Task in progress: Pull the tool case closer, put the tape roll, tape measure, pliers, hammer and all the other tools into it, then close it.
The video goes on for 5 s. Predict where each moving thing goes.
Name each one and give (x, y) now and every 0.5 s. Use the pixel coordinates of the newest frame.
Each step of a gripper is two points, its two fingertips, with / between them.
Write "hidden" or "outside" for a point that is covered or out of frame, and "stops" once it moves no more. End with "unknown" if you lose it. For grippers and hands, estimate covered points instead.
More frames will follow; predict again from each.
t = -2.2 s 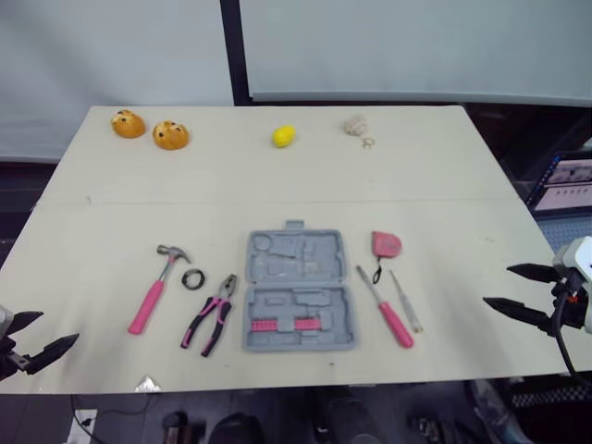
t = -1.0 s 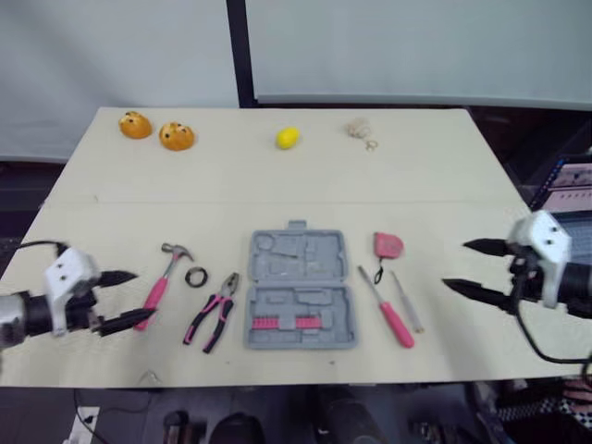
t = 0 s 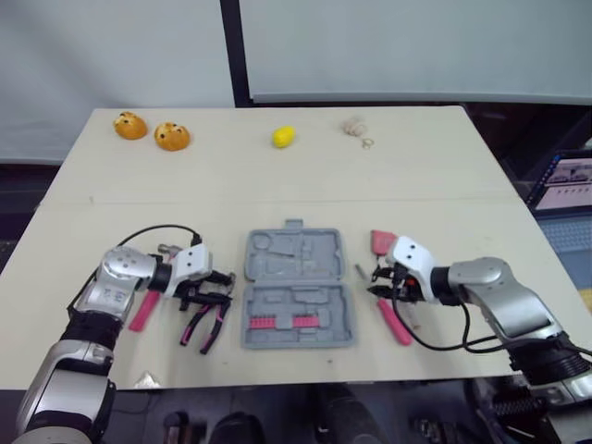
gray tool case: (298, 289) (298, 289) (302, 290) (300, 296) (298, 308) (296, 321) (295, 331) (295, 336) (296, 337) stops
left gripper: (233, 280)/(232, 299) (240, 290)/(240, 293) (257, 286)/(251, 291) (257, 290)/(250, 295) (254, 301)/(246, 307) (250, 313)/(243, 319) (248, 322)/(240, 328) (248, 327)/(241, 332) (249, 329)/(241, 333) (240, 327)/(235, 332) (206, 314)/(207, 325)
right gripper: (372, 274)/(366, 290) (354, 277)/(353, 280) (348, 278)/(346, 281) (343, 284)/(341, 287) (342, 296)/(341, 298) (341, 307)/(341, 310) (341, 318)/(341, 321) (342, 323)/(342, 326) (342, 325)/(342, 328) (357, 322)/(357, 325) (408, 307)/(403, 317)

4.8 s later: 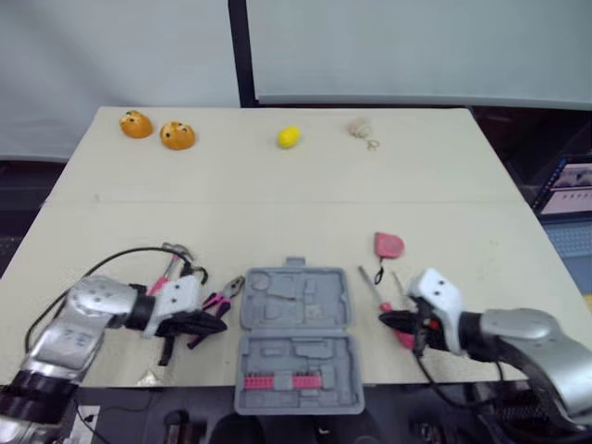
black tape roll: (196, 276) (198, 275) (201, 274) (199, 274) (199, 275) (201, 274) (212, 274) (253, 278) (265, 278) stops
left gripper: (227, 325)/(225, 329) (174, 299)/(181, 319) (121, 273)/(137, 308) (160, 274)/(164, 302) (193, 275)/(188, 296) (201, 275)/(197, 289) (216, 275)/(213, 284) (257, 277)/(254, 287) (271, 277)/(267, 286) (274, 277)/(269, 287) (277, 276)/(269, 290)
right gripper: (379, 315)/(379, 319) (450, 296)/(438, 314) (522, 276)/(497, 309) (450, 271)/(428, 310) (393, 267)/(374, 312) (393, 273)/(373, 317) (393, 279)/(373, 324) (397, 290)/(377, 335) (402, 296)/(380, 340) (405, 299)/(382, 341) (407, 298)/(384, 341)

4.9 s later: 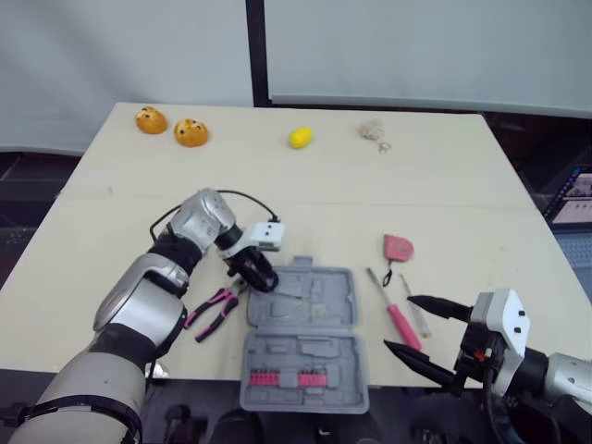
left gripper: (277, 280)/(268, 290) (278, 260)/(274, 287) (276, 267)/(276, 283) (279, 272)/(277, 284) (280, 272)/(277, 286) (279, 270)/(278, 283) (279, 269)/(279, 284) (250, 262)/(253, 285) (138, 270)/(157, 298) (75, 291)/(102, 315) (164, 274)/(176, 310)
right gripper: (406, 298)/(383, 340) (410, 299)/(387, 341) (408, 296)/(385, 338) (407, 294)/(385, 336) (407, 293)/(384, 336) (406, 293)/(383, 335) (406, 291)/(384, 333) (430, 290)/(405, 329) (510, 303)/(479, 334) (550, 314)/(518, 335) (471, 293)/(450, 306)

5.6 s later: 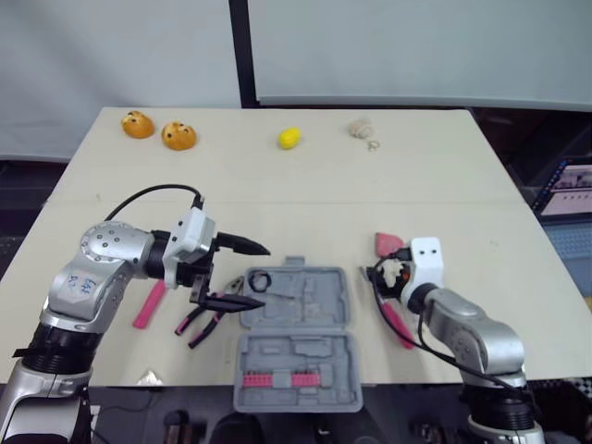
pink tape measure: (389, 246) (389, 246) (385, 245) (389, 247) (416, 266) (438, 277) (467, 297) (472, 317) (460, 337) (449, 357) (442, 365)
clear tester screwdriver: (410, 303) (410, 303) (406, 302) (408, 304) (423, 314) (427, 317) stops
left gripper: (271, 253)/(265, 304) (268, 252)/(264, 302) (265, 249)/(263, 298) (265, 247)/(264, 296) (271, 248)/(267, 297) (273, 251)/(267, 301) (276, 259)/(267, 312) (271, 271)/(260, 325) (262, 284)/(248, 339) (253, 297)/(235, 353) (253, 302)/(232, 360)
right gripper: (377, 268)/(368, 272) (384, 265)/(369, 270) (382, 267)/(376, 271) (392, 269)/(384, 274) (435, 278)/(427, 287) (453, 289)/(445, 298) (468, 317)/(459, 327) (467, 340)/(458, 350) (455, 360)/(446, 368) (444, 380)/(435, 387) (480, 366)/(458, 406)

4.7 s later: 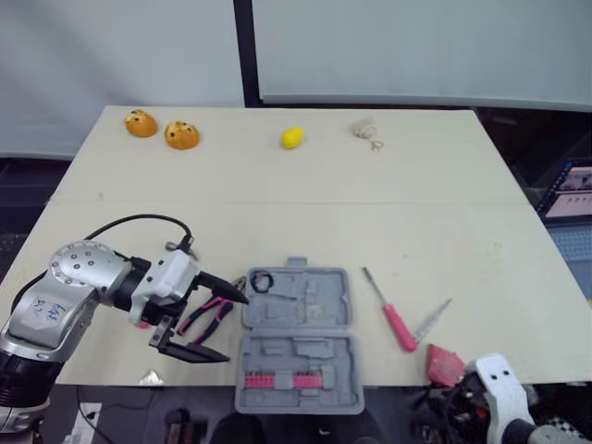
pink tape measure: (445, 365) (446, 368) (449, 368) (450, 368) (450, 368) (445, 359) (397, 317) (348, 291) (332, 287) (328, 284) (328, 282)
left gripper: (249, 302)/(230, 359) (253, 305)/(232, 363) (257, 306)/(235, 365) (259, 304)/(237, 363) (260, 302)/(238, 361) (258, 294)/(238, 352) (260, 280)/(246, 333) (260, 271)/(251, 320) (258, 270)/(250, 318) (255, 268)/(248, 314) (250, 264)/(244, 311)
right gripper: (439, 388)/(430, 394) (476, 350)/(459, 393) (465, 350)/(453, 395) (458, 351)/(445, 393) (453, 349)/(438, 388) (449, 343)/(434, 377) (400, 300)/(392, 336) (353, 275)/(350, 308) (337, 271)/(334, 301) (331, 269)/(327, 299) (327, 265)/(322, 291)

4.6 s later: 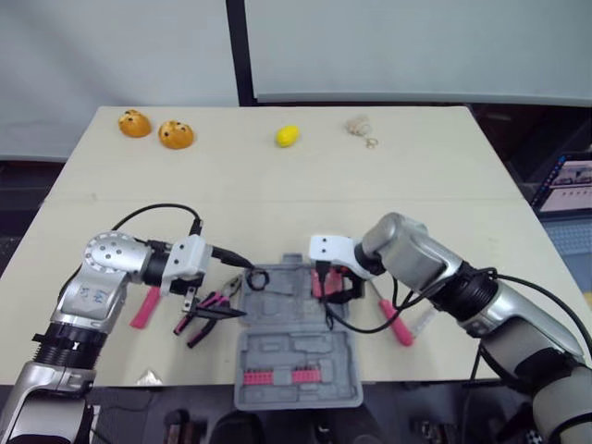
left gripper: (254, 267)/(247, 314) (249, 264)/(243, 310) (251, 260)/(245, 307) (252, 257)/(245, 304) (251, 253)/(244, 300) (198, 265)/(212, 300) (170, 281)/(191, 312) (158, 298)/(178, 332) (187, 301)/(209, 331) (210, 296)/(233, 322) (212, 293)/(235, 318)
right gripper: (330, 268)/(326, 299) (327, 264)/(321, 289) (330, 267)/(324, 290) (331, 268)/(324, 290) (333, 271)/(323, 290) (393, 274)/(374, 303) (430, 276)/(411, 314) (451, 277)/(436, 323) (410, 284)/(404, 340) (374, 288)/(372, 349) (373, 289)/(370, 348)

